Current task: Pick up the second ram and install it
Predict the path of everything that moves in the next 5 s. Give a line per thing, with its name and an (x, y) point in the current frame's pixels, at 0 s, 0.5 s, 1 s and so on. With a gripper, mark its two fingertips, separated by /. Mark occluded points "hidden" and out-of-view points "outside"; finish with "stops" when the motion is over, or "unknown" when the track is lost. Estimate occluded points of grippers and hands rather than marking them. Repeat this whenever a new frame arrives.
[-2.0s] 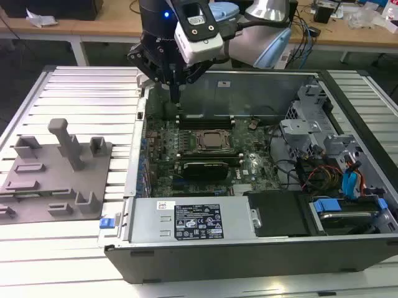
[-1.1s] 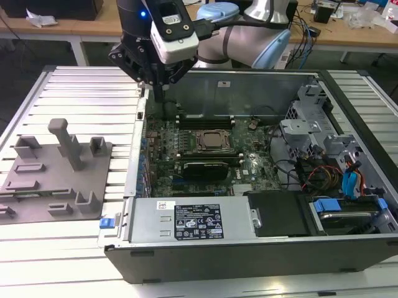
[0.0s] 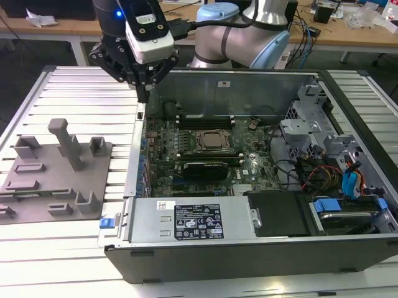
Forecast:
black robot gripper: (141, 102)/(145, 102) (135, 102)/(139, 102) (126, 103)/(130, 102) (115, 103)/(119, 102) (108, 103)/(113, 102) (104, 103)/(108, 102) (97, 103)/(102, 103) (88, 104)/(92, 103) (81, 104)/(85, 103) (72, 104)/(77, 103) (61, 104)/(65, 104)

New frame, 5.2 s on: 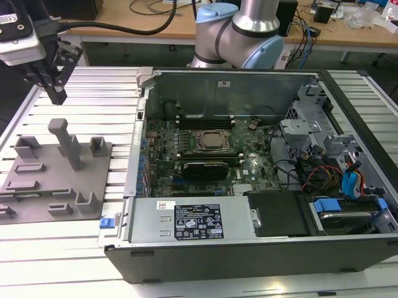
black robot gripper: (56, 104)/(60, 104) (46, 104)/(51, 104) (36, 105)/(41, 104) (27, 105)/(31, 104) (19, 105)/(23, 104) outside outside outside outside outside outside

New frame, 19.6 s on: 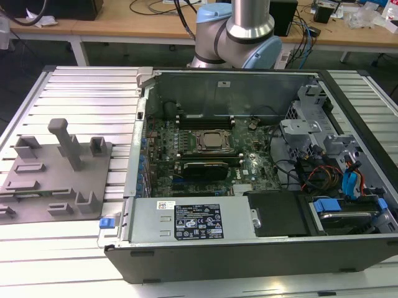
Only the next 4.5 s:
black robot gripper: outside outside outside outside outside (0, 143)/(1, 133) (0, 148)/(4, 137) (0, 151)/(7, 141) (1, 154)/(9, 144) (3, 157)/(11, 146)

